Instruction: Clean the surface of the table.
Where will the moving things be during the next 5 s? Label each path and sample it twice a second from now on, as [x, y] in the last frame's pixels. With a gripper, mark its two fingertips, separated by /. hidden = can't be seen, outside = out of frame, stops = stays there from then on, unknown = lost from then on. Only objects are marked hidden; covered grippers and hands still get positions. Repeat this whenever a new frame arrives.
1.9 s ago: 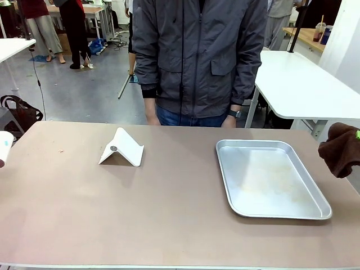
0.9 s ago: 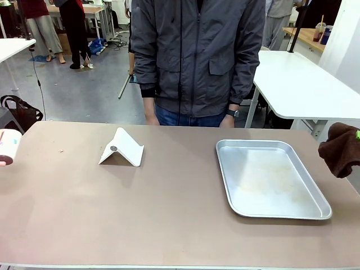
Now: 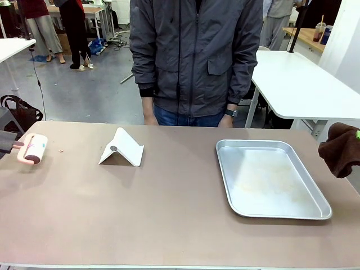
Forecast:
pink lint roller with black handle: [16, 146] [22, 147] [28, 148] [36, 148] [49, 147] [41, 140] [14, 133] [7, 138] [2, 143] stops
robot's left gripper: outside outside [3, 144]/[1, 148] [15, 148]/[13, 152] [29, 149]/[27, 152] [31, 143]/[30, 146] outside outside outside stops

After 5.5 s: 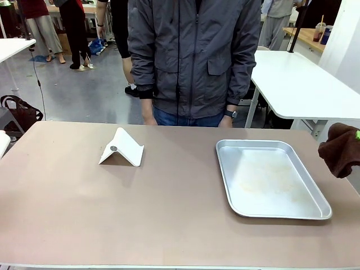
pink lint roller with black handle: [2, 143] [5, 135] [24, 123] [68, 122] [107, 133] [119, 135] [118, 134] [119, 135] [122, 137] [125, 140] [126, 141]
brown cloth: [341, 149] [316, 148] [260, 145] [215, 146] [198, 156] [199, 162] [198, 163] [196, 163] [195, 164] stops
robot's left gripper: outside outside outside [47, 115]/[46, 119] [93, 128]/[90, 131] [105, 130]/[101, 133] [103, 129]/[100, 132] [111, 128]/[107, 131] [113, 128]/[108, 130] [116, 130]/[111, 132] [117, 132]/[112, 133]
robot's right gripper: [354, 138]/[357, 136] [326, 137]/[327, 135] [259, 132]/[259, 131] [210, 134]/[210, 133] [198, 147]/[197, 146] [200, 150]/[200, 149] [200, 152]/[199, 150] [197, 152]/[196, 151] [195, 153]/[194, 151] stops

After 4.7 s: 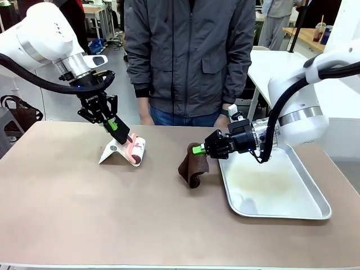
brown cloth: [193, 165] [194, 167] [195, 169] [199, 174] [202, 175] stops
robot's left gripper: [116, 130]/[111, 132] [118, 131]/[111, 133] [119, 130]/[105, 134] [117, 125]/[93, 132] [105, 127]/[80, 133] [95, 121]/[69, 131] [74, 125]/[58, 142] [36, 124]/[32, 145] [24, 117]/[26, 140] stops
robot's right gripper: [194, 154]/[193, 152] [194, 154]/[193, 152] [199, 160]/[193, 148] [201, 165]/[192, 153] [211, 166]/[192, 158] [221, 149]/[198, 145] [233, 146]/[214, 132] [263, 148]/[257, 125] [286, 140]/[290, 113] [280, 142]/[283, 115] [281, 142]/[284, 115]

